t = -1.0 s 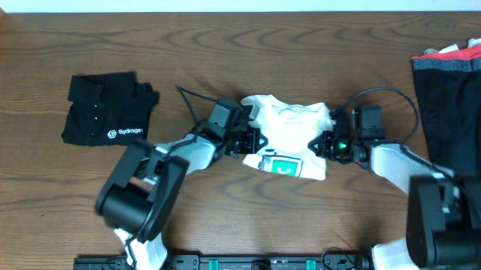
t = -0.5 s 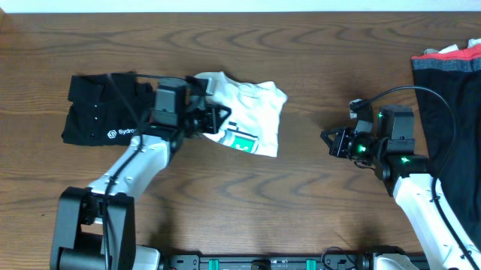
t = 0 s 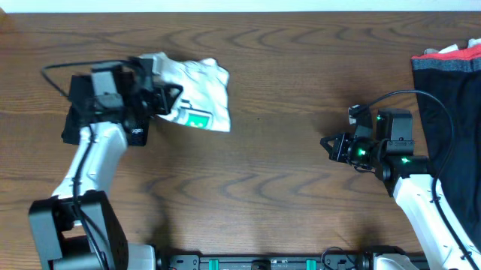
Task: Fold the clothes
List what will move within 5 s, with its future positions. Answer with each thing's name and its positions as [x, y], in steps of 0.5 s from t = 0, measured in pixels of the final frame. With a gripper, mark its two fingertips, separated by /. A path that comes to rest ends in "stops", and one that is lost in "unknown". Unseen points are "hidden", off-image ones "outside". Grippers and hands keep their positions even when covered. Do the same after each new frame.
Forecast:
white t-shirt with green print: [191, 93] [158, 96] [125, 100] [117, 102] [114, 105] [114, 103] [114, 105] stops
robot's left gripper: [176, 85]/[177, 86] [123, 84]/[124, 84] [93, 98]/[94, 98] [70, 115]/[84, 108] [47, 111]/[49, 108] [98, 120]/[98, 120] [88, 114]/[99, 105] [130, 123]/[149, 122] [100, 187]/[148, 183] stops
robot's right gripper: [321, 140]/[321, 140] [321, 142]/[321, 142] [321, 143]/[321, 143] [321, 145]/[321, 145] [321, 145]/[321, 145] [321, 145]/[321, 145] [320, 147]/[320, 147] [328, 144]/[328, 144] [339, 136]/[377, 132] [330, 157]/[365, 153] [338, 151]/[377, 145]

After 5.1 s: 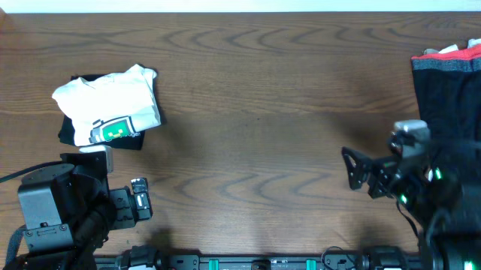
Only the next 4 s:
robot's left gripper: [97, 188]/[146, 183] [97, 188]/[146, 183] [97, 188]/[146, 184] [97, 188]/[146, 184] [98, 188]/[147, 184] [103, 146]/[150, 146] [139, 163]/[178, 168] [146, 157]/[184, 164] [146, 157]/[184, 164]
robot's right gripper: [345, 147]/[386, 139] [347, 172]/[389, 166] [336, 171]/[373, 165] stops

